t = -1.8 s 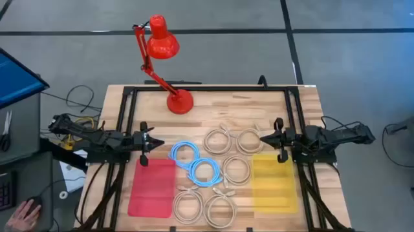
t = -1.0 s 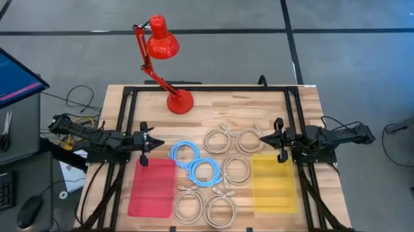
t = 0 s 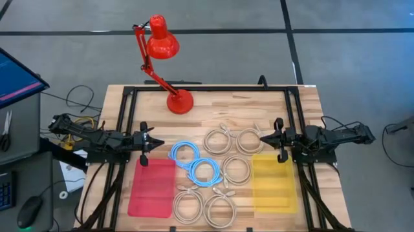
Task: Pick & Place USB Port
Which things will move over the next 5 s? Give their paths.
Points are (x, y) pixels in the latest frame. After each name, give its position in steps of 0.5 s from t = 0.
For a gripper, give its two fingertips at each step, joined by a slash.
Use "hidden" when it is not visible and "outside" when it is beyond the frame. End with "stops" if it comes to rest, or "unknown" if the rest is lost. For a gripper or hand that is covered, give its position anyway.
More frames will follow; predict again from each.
robot's left gripper: (164, 142)/(164, 143) (164, 142)/(164, 143) (164, 142)/(164, 143) (164, 136)/(164, 137) (163, 136)/(163, 136) (163, 135)/(163, 135) (161, 132)/(161, 132) (164, 124)/(164, 124) (170, 125)/(170, 125) stops
robot's right gripper: (260, 139)/(260, 139) (260, 139)/(260, 139) (260, 139)/(260, 139) (260, 138)/(260, 138) (260, 138)/(260, 138) (260, 136)/(260, 136) (269, 126)/(269, 126) (274, 119)/(274, 119) (266, 119)/(266, 119) (264, 125)/(264, 125) (262, 125)/(262, 125)

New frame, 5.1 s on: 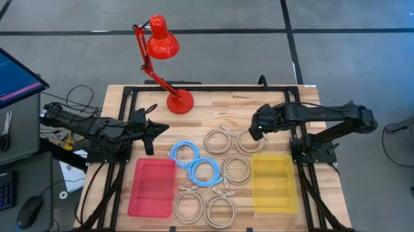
coiled grey USB cable: (250, 140) (250, 140) (250, 140) (253, 137) (255, 135) (258, 127) (265, 147) (272, 170) (273, 182) (271, 184) (271, 186)
robot's right gripper: (262, 124)/(263, 124) (256, 129)/(263, 124) (254, 135)/(259, 129) (256, 134)/(258, 130) (258, 125)/(258, 125) (265, 113)/(266, 113) (273, 136)/(274, 135) (277, 161)/(278, 160) (282, 174)/(283, 174) (280, 176)/(281, 176) (277, 179)/(282, 175)

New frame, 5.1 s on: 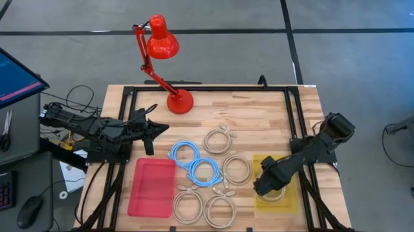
coiled grey USB cable: (219, 140) (219, 140) (219, 140) (219, 140) (219, 140) (219, 140) (217, 141) (217, 147) (216, 133) (230, 127) (247, 124)
robot's right gripper: (276, 179)/(282, 175) (264, 168)/(269, 164) (236, 146)/(238, 143) (231, 123)/(233, 122) (225, 135)/(228, 134) (225, 141)/(229, 140) (226, 145)/(230, 144) (225, 144)/(226, 144) (223, 131)/(224, 131) (237, 106)/(237, 106) (260, 120)/(260, 120)

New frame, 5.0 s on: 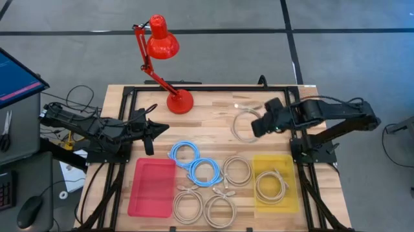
coiled grey USB cable: (247, 124) (257, 142) (265, 164) (269, 173) (271, 181) stops
robot's left gripper: (169, 126)/(169, 126) (169, 126)/(169, 126) (169, 126)/(169, 126) (169, 126)/(169, 126) (169, 126)/(169, 126) (169, 126)/(169, 126) (169, 126)/(169, 126) (169, 126)/(169, 126) (172, 127)/(172, 127) (175, 131)/(176, 133) (178, 136)/(180, 143)
robot's right gripper: (260, 120)/(260, 120) (271, 138)/(271, 138) (279, 158)/(279, 158) (287, 174)/(287, 174) (285, 178)/(286, 178) (284, 178)/(284, 178) (279, 175)/(284, 173) (250, 150)/(254, 148) (246, 136)/(250, 133) (246, 132)/(250, 130) (246, 131)/(250, 129)

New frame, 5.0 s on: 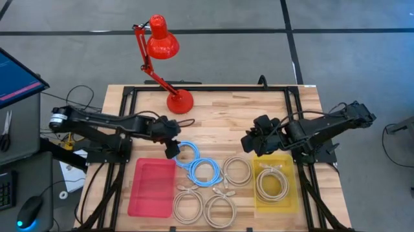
coiled blue cable: (184, 155) (184, 155) (184, 155) (184, 156) (186, 152) (184, 148) (178, 146) (171, 145) (164, 159) (158, 172) (153, 183)
robot's left gripper: (178, 136)/(180, 143) (178, 138)/(181, 144) (177, 140)/(180, 146) (179, 142)/(182, 147) (181, 144)/(182, 145) (183, 127)/(183, 128) (178, 118)/(179, 119) (165, 135)/(166, 136) (158, 156)/(159, 157) (149, 172)/(150, 173) (144, 174)/(145, 175)
robot's right gripper: (246, 131)/(250, 129) (246, 131)/(250, 128) (246, 131)/(250, 128) (246, 131)/(250, 128) (246, 131)/(250, 128) (247, 129)/(250, 126) (247, 129)/(251, 126) (248, 125)/(252, 123) (248, 124)/(252, 122) stops

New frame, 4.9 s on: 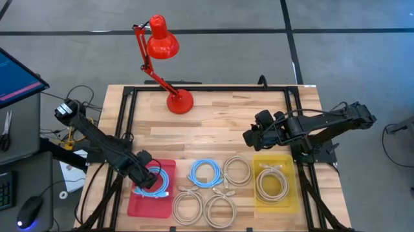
red plastic tray: (152, 188) (150, 190) (147, 192) stops
robot's left gripper: (143, 174)/(144, 175) (145, 171)/(146, 172) (141, 174)/(146, 179) (146, 176)/(148, 178) (160, 168)/(160, 168) (178, 150)/(178, 150) (189, 142)/(189, 142) (197, 153)/(197, 153) (202, 157)/(202, 157) (197, 155)/(197, 155) (198, 161)/(198, 161)

